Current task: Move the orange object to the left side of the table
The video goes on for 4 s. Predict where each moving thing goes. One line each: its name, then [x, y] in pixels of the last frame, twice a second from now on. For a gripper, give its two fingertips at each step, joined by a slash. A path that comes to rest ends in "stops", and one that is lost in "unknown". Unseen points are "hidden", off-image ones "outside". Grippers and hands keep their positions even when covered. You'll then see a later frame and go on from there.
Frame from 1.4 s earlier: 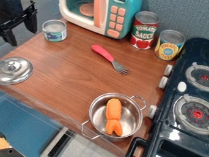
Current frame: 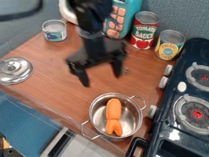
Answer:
orange plush toy: [114, 117] [114, 117] [114, 117] [114, 116] [116, 112] [105, 74] [72, 38] [48, 40] [40, 45]
black robot gripper: [87, 87]/[118, 77] [93, 100]/[123, 94] [99, 113]/[129, 110] [105, 118]/[126, 118] [108, 114]/[123, 113] [96, 76]/[111, 73] [65, 42]/[77, 37] [41, 44]/[52, 40] [33, 48]/[45, 45]

